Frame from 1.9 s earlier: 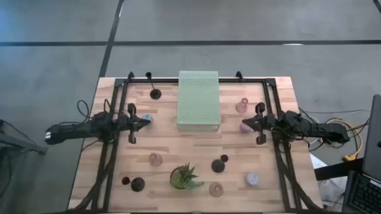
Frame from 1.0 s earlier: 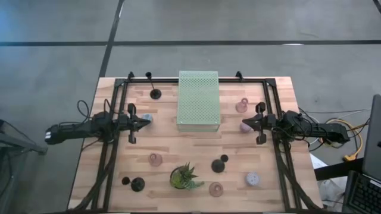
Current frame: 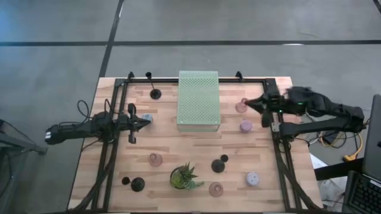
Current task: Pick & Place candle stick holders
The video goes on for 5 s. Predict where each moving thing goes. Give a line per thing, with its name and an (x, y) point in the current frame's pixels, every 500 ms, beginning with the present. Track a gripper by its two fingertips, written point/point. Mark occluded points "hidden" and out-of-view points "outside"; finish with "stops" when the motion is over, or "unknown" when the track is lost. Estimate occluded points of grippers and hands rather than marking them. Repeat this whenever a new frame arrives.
pink round candle: (246, 126) (246, 126) (246, 126) (246, 126) (246, 126) (246, 126) (246, 126) (246, 126) (250, 121) (238, 110) (222, 98)
robot's right gripper: (244, 104)/(244, 104) (250, 111)/(250, 111) (252, 119)/(254, 117) (246, 123)/(256, 117) (242, 126)/(254, 119) (238, 131)/(250, 123) (239, 132)/(250, 125) (240, 131)/(248, 126) (243, 126)/(252, 121) (233, 109)/(241, 102) (210, 95)/(216, 87)

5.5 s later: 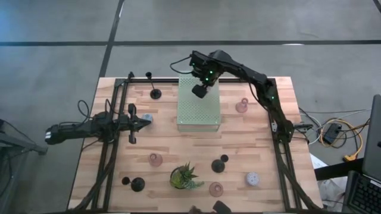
pink round candle: (205, 86) (201, 84) (199, 83) hidden hidden hidden hidden hidden hidden (200, 77) (200, 76)
robot's right gripper: (199, 94)/(205, 87) (193, 92)/(201, 83) (195, 85)/(203, 75) (185, 87)/(194, 77) (189, 90)/(193, 85) (192, 92)/(192, 92) (194, 88)/(194, 88) (197, 84)/(197, 84) (195, 85)/(195, 85) (204, 83)/(204, 83) (203, 80)/(203, 80)

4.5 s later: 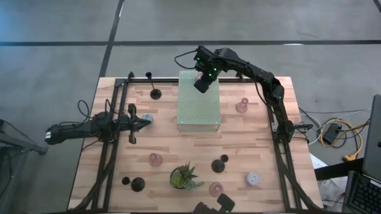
robot's right gripper: (204, 83)/(204, 83) (203, 80)/(203, 80) (204, 83)/(204, 83) (207, 84)/(207, 84) (204, 84)/(204, 84) (228, 107)/(228, 107) (251, 136)/(251, 136) (263, 162)/(264, 158) (257, 179)/(257, 163) (252, 187)/(251, 170) (252, 191)/(250, 175)

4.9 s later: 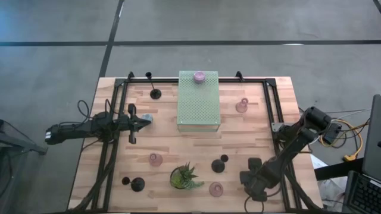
lavender round candle: hidden hidden hidden hidden (248, 139) (231, 126) (211, 111) (200, 100) (199, 92) stops
robot's right gripper: (252, 191)/(250, 175) (251, 188)/(250, 175) (257, 188)/(257, 176) (259, 176)/(261, 166) (252, 154)/(254, 144) (229, 134)/(234, 124) (199, 115)/(207, 107) (195, 105)/(203, 99) (193, 94)/(202, 89) stops

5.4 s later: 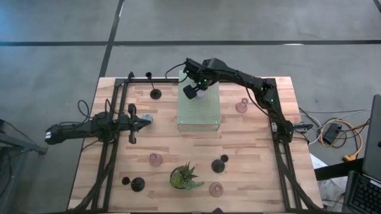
robot's left gripper: (151, 123)/(151, 123) (151, 123)/(151, 123) (151, 123)/(151, 123) (151, 123)/(151, 123) (151, 123)/(152, 123) (151, 123)/(152, 123) (151, 123)/(152, 123) (151, 123)/(152, 123) (151, 123)/(152, 123) (151, 122)/(151, 123) (138, 112)/(138, 112)
robot's right gripper: (192, 93)/(203, 87) (193, 91)/(203, 85) (203, 96)/(210, 86) (218, 115)/(219, 107) (229, 127)/(229, 127) (230, 132)/(230, 132) (238, 119)/(238, 119) (245, 112)/(245, 112) (242, 117)/(242, 117) stops

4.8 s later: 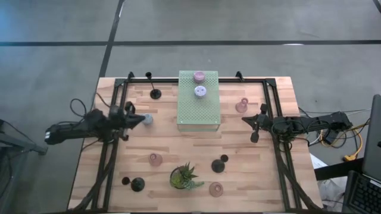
robot's left gripper: (146, 118)/(146, 118) (135, 108)/(135, 109) (144, 100)/(145, 101) (144, 108)/(145, 111) (145, 112)/(149, 119) (144, 111)/(151, 122) (147, 113)/(153, 125) (148, 115)/(153, 126) (147, 114)/(152, 125) (148, 114)/(152, 123) (147, 111)/(152, 120)

